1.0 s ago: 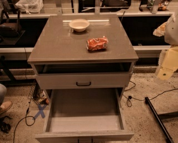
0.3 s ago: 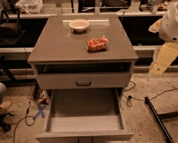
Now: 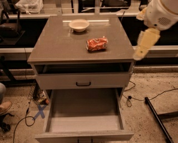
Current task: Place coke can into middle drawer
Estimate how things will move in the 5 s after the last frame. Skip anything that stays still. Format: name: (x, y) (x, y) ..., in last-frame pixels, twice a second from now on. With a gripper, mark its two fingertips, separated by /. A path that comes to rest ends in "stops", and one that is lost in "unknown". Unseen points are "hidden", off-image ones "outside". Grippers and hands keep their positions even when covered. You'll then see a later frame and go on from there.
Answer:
red coke can: (97, 44) (97, 44) (97, 44) (97, 44) (97, 44) (97, 44) (97, 45) (100, 46) (110, 48) (115, 57) (112, 65)
robot gripper: (137, 59)/(137, 17) (120, 49)/(123, 13) (105, 48)/(109, 20) (101, 50)/(105, 24) (97, 53)/(101, 29) (96, 53)/(99, 32) (94, 52)/(97, 37) (97, 53)/(99, 40) (105, 56)/(108, 42) (110, 64)/(112, 50) (106, 72)/(108, 58)

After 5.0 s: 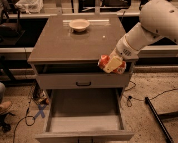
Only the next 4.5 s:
red coke can: (112, 65) (110, 75) (106, 91) (95, 104) (92, 108) (91, 109) (91, 111) (91, 112) (91, 113) (89, 113)
robot gripper: (106, 72)/(108, 58) (103, 82)/(106, 69) (99, 96)/(102, 85) (89, 108)/(92, 98) (85, 112)/(88, 103) (84, 112)/(87, 104) (84, 112)/(87, 105) (84, 113)/(87, 105) (84, 113)/(86, 106) (85, 114)/(89, 103)

